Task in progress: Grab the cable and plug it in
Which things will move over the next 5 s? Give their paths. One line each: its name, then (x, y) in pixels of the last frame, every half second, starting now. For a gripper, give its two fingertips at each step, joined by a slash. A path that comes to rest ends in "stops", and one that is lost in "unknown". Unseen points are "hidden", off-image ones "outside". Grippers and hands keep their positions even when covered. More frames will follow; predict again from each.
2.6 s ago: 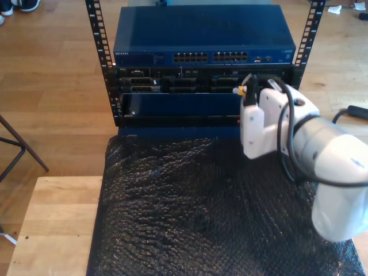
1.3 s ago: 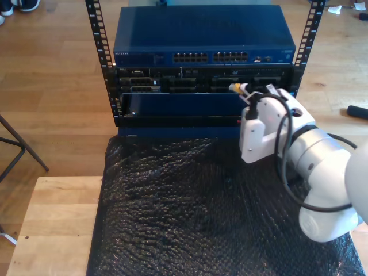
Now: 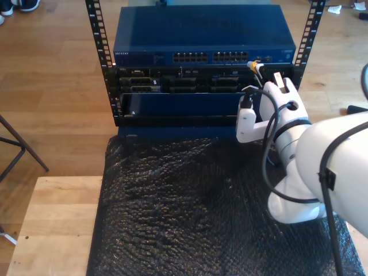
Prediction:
yellow ethernet cable: (306, 146) (306, 144) (303, 144) (297, 147) (297, 147) (298, 147) stops
robot's right gripper: (264, 73)/(264, 70) (263, 73)/(264, 70) (270, 70)/(270, 67) (253, 75)/(254, 72) (250, 77)/(250, 74) (256, 74)/(257, 71) (255, 71)/(256, 68) (253, 67)/(254, 65) (248, 66)/(249, 64) stops

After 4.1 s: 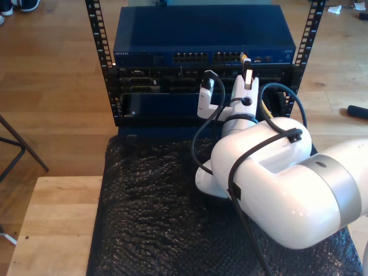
robot's right gripper: (249, 67)/(249, 64) (249, 67)/(250, 64) (250, 64)/(251, 61) (249, 68)/(250, 65) (249, 67)/(250, 65) (248, 61)/(248, 59) (251, 67)/(252, 61) (234, 80)/(236, 66) (255, 98)/(259, 68) (347, 124)/(351, 85) outside

